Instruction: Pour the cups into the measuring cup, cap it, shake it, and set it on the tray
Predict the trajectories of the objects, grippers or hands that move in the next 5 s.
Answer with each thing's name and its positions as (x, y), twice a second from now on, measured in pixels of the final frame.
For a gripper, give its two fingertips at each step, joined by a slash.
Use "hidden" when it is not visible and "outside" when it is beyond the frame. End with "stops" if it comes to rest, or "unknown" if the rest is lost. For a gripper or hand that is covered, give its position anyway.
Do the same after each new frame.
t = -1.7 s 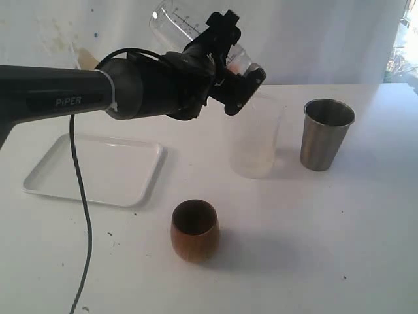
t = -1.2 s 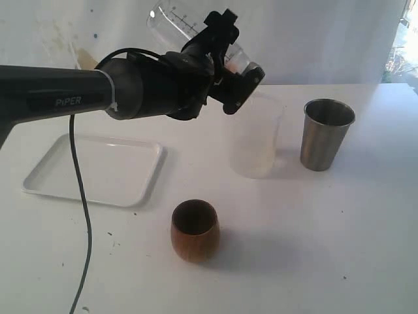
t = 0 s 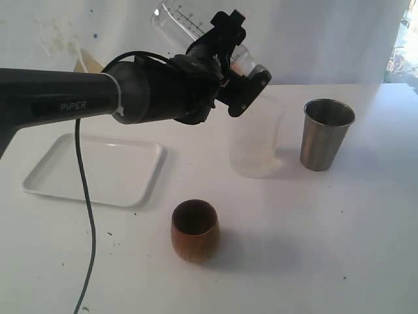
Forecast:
clear plastic measuring shaker with lid: (206, 41) (209, 41) (212, 41) (214, 42) (214, 42) (214, 42) (214, 42) (213, 42) (216, 42) (227, 36) (231, 32)
robot's left gripper: (227, 27)/(199, 66) (237, 28)/(208, 68) (238, 29)/(206, 66) (238, 29)/(206, 66) (238, 29)/(206, 66) (238, 29)/(206, 66) (238, 29)/(206, 66) (238, 29)/(206, 66) (240, 29)/(207, 66) (206, 34)/(226, 81) (217, 1)/(265, 8)

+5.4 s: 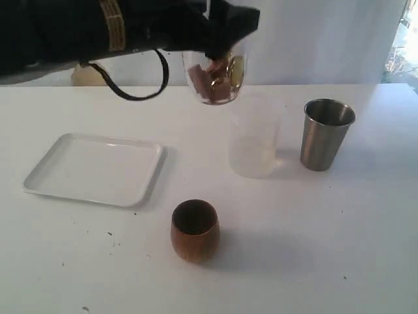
clear plastic measuring shaker with lid: (214, 43) (101, 31) (100, 69) (98, 106) (97, 136) stops
robot's left gripper: outside/(249, 18) outside (68, 40)/(117, 49) (84, 100)/(127, 113) (86, 123)/(127, 134) (79, 112)/(130, 126) (55, 53)/(113, 64) outside outside outside outside

